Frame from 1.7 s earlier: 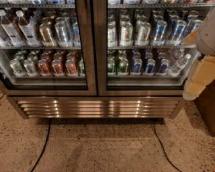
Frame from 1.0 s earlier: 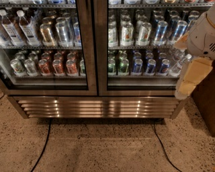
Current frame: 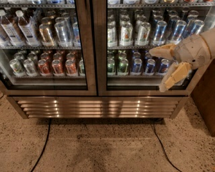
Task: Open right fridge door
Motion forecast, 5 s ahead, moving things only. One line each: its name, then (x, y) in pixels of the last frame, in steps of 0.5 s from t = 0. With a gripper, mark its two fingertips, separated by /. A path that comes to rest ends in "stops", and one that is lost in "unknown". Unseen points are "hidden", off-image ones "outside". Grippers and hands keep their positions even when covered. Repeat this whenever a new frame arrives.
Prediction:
steel-framed glass fridge door: (153, 46) (153, 46) (153, 46) (153, 46) (153, 46) (153, 46) (153, 46) (153, 46) (153, 48) (154, 50) (155, 52)
yellow two-finger robot gripper: (150, 52)/(162, 90) (146, 51)/(158, 89) (137, 52)/(157, 88) (128, 51)/(156, 84) (125, 49)/(146, 83) (125, 46)/(139, 82) (122, 47)/(138, 82) (121, 46)/(138, 79) (121, 38)/(138, 72) (120, 31)/(137, 66) (121, 31)/(138, 66)

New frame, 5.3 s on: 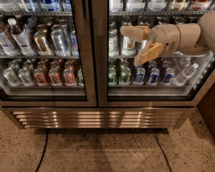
steel-framed glass fridge door: (155, 52) (155, 52) (155, 52) (155, 57) (162, 62) (145, 58) (155, 61) (171, 66) stops
yellow two-finger robot gripper: (121, 30)/(136, 64) (123, 22)/(136, 60) (123, 21)/(135, 58) (122, 24)/(135, 60) (123, 26)/(137, 61) (121, 28)/(136, 67) (123, 26)/(135, 68) (125, 25)/(132, 64) (125, 25)/(125, 57) (125, 25)/(120, 49) (123, 27)/(119, 44)

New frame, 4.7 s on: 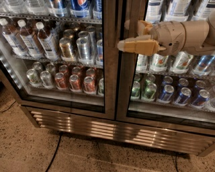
steel-framed glass fridge door: (171, 66) (170, 64) (168, 62) (164, 60) (155, 57) (136, 57) (126, 59) (124, 60) (125, 60) (127, 60) (138, 61)
yellow two-finger robot gripper: (125, 25)/(119, 46) (122, 28)/(119, 43) (120, 30)/(119, 42) (120, 33)/(119, 44) (120, 41)/(120, 50) (119, 46)/(119, 52) (120, 48)/(119, 52) (119, 78)/(119, 81) (118, 99)/(118, 101) (116, 116)/(116, 119) (116, 123)/(116, 126)

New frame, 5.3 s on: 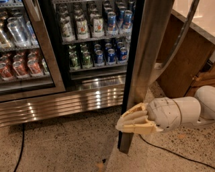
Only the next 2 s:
steel-framed glass fridge door: (147, 62) (171, 60) (180, 59) (182, 58) (184, 58)
yellow two-finger robot gripper: (117, 125)/(117, 128) (117, 125)/(117, 128) (117, 123)/(116, 126) (116, 120)/(116, 123) (115, 117)/(115, 120)

